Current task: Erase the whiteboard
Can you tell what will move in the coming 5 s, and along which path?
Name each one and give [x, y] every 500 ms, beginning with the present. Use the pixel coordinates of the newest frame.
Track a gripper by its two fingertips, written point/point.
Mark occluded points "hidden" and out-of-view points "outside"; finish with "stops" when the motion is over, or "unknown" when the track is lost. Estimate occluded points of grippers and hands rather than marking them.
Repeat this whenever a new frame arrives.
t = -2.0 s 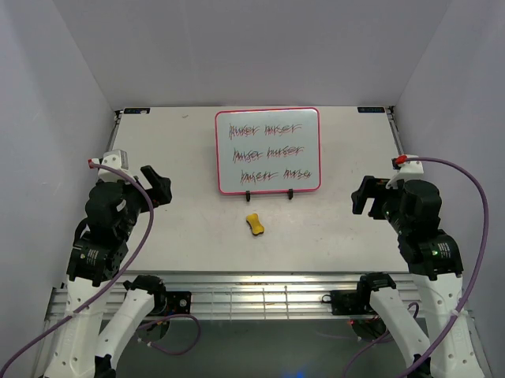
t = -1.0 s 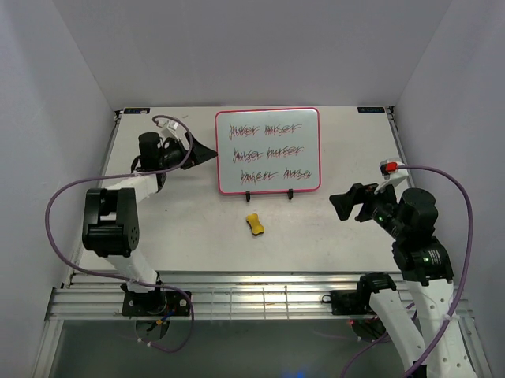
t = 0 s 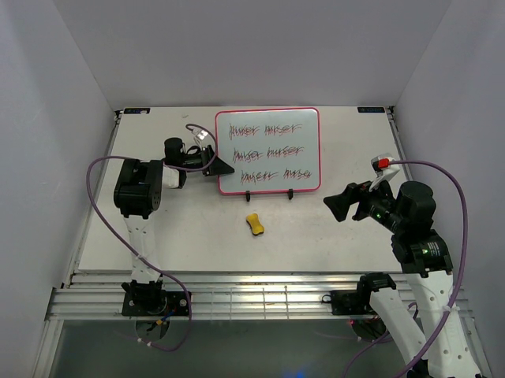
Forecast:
pink-framed whiteboard: [268, 150] [269, 150] [270, 150] [269, 149] [233, 121] [195, 93] [175, 91] [179, 113] [188, 129] [208, 158] [232, 206]
yellow bone-shaped eraser: [255, 224] [255, 224] [255, 224] [255, 224] [255, 224] [255, 224] [255, 224] [255, 224] [264, 222] [279, 218] [274, 211]
robot's left gripper: [231, 170]/[234, 170] [234, 169]/[235, 169] [235, 169]/[235, 169] [235, 164]/[235, 164] [233, 146]/[233, 147] [192, 112]/[193, 112] [164, 123]/[165, 123] [167, 137]/[169, 136] [170, 141]/[171, 141] [190, 165]/[191, 165] [212, 217]/[213, 217]
robot's right gripper: [325, 197]/[346, 189] [325, 198]/[347, 189] [325, 198]/[346, 189] [324, 198]/[346, 189] [322, 198]/[344, 189] [270, 229]/[290, 216] [247, 222]/[264, 210] [250, 224]/[261, 218] [251, 225]/[258, 220] [292, 205]/[300, 202] [283, 205]/[290, 201]

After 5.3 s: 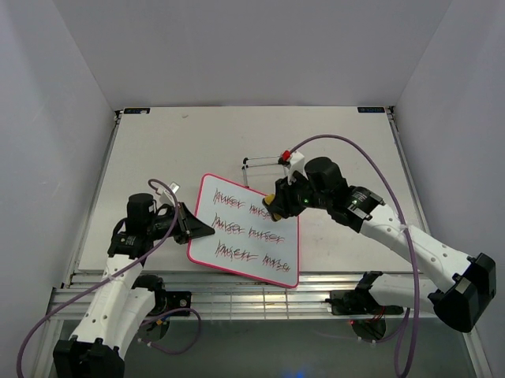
yellow bone-shaped eraser: [272, 208] [240, 209] [215, 208] [213, 203] [220, 196] [222, 196] [216, 207] [213, 219] [235, 212] [237, 205] [227, 200]
robot's right gripper: [268, 208]/[274, 203] [235, 220]/[241, 215] [208, 206]/[214, 200] [208, 204]/[213, 199] [220, 194]/[225, 190] [220, 194]/[226, 190] [211, 205]/[216, 200] [209, 220]/[214, 214] [232, 208]/[238, 204] [240, 206]/[246, 202] [214, 199]/[220, 195]

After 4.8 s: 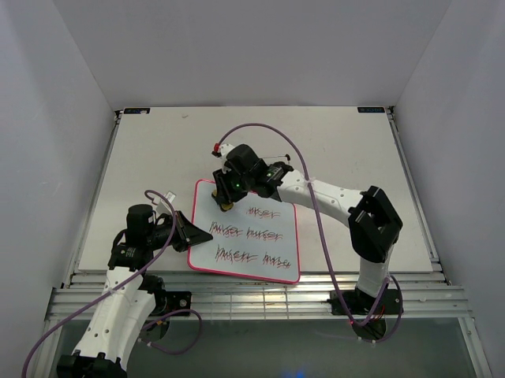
yellow bone-shaped eraser: [223, 201] [233, 200] [260, 206] [244, 213] [258, 215] [269, 214] [251, 209] [281, 210] [293, 212] [262, 213] [219, 228]
robot's right gripper: [217, 200]/[223, 196] [229, 199]/[235, 196] [255, 205]/[261, 203] [233, 213]/[240, 211] [264, 214]/[271, 214] [270, 214]/[277, 214] [238, 204]/[245, 203] [277, 209]/[283, 209] [295, 214]/[301, 214] [259, 214]/[264, 211] [213, 231]/[217, 224]

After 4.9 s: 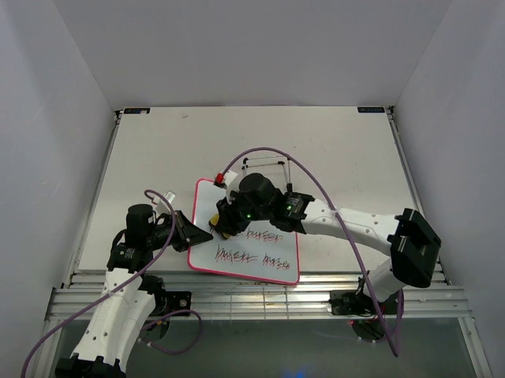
yellow bone-shaped eraser: [220, 227] [215, 230] [229, 220] [212, 223] [234, 216] [221, 226] [257, 231] [231, 229] [220, 228] [245, 231] [260, 235]
robot's right gripper: [217, 227]/[221, 221] [212, 230]/[216, 224] [225, 221]/[230, 215] [204, 227]/[208, 220] [231, 216]/[237, 211] [216, 227]/[222, 223] [251, 229]/[258, 228] [236, 228]/[243, 226] [214, 227]/[221, 224] [276, 227]/[282, 227] [255, 233]/[261, 232]

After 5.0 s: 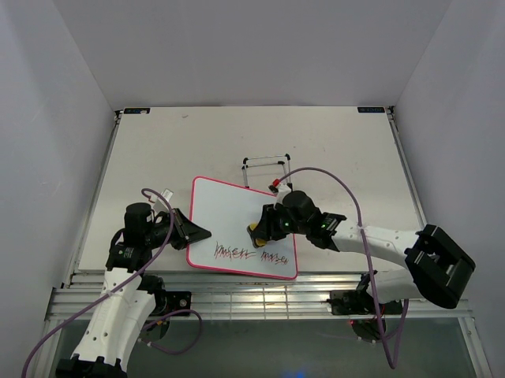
yellow bone-shaped eraser: [256, 235] [287, 235] [288, 229] [252, 238] [215, 252] [222, 246] [227, 243] [223, 244] [253, 245] [232, 248] [271, 252]
robot's right gripper: [252, 233]/[258, 232] [283, 233]/[288, 233] [295, 225]/[300, 225] [250, 245]/[255, 242] [205, 249]/[211, 245] [217, 245]/[223, 241] [232, 242]/[238, 239] [211, 245]/[217, 240] [252, 244]/[258, 242] [222, 248]/[229, 245] [268, 249]/[274, 249]

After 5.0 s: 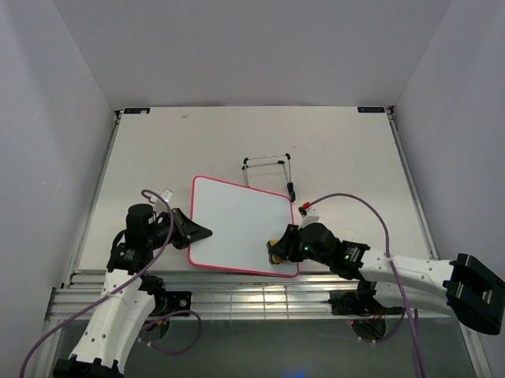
pink-framed whiteboard: [242, 227] [241, 226] [241, 226] [241, 226] [241, 225] [241, 225] [235, 215] [241, 189] [248, 157] [254, 132] [264, 136]
yellow bone-shaped eraser: [275, 252] [293, 254] [295, 237] [243, 247] [211, 251] [269, 248] [294, 249] [324, 235] [355, 221] stops
robot's left gripper: [210, 232]/[210, 232] [208, 231]/[209, 230] [209, 230]/[209, 230] [210, 229]/[211, 229] [210, 230]/[211, 229] [210, 230]/[211, 229] [207, 219]/[208, 219] [206, 205]/[207, 204] [213, 166]/[213, 166] [217, 144]/[218, 144] [225, 146]/[226, 146]
robot's right gripper: [271, 250]/[277, 250] [289, 252]/[295, 253] [290, 235]/[296, 235] [223, 248]/[228, 243] [209, 249]/[214, 243] [267, 248]/[273, 246] [290, 246]/[295, 247] [329, 211]/[336, 214] [354, 216]/[363, 219] [351, 208]/[370, 215] [329, 178]/[348, 179]

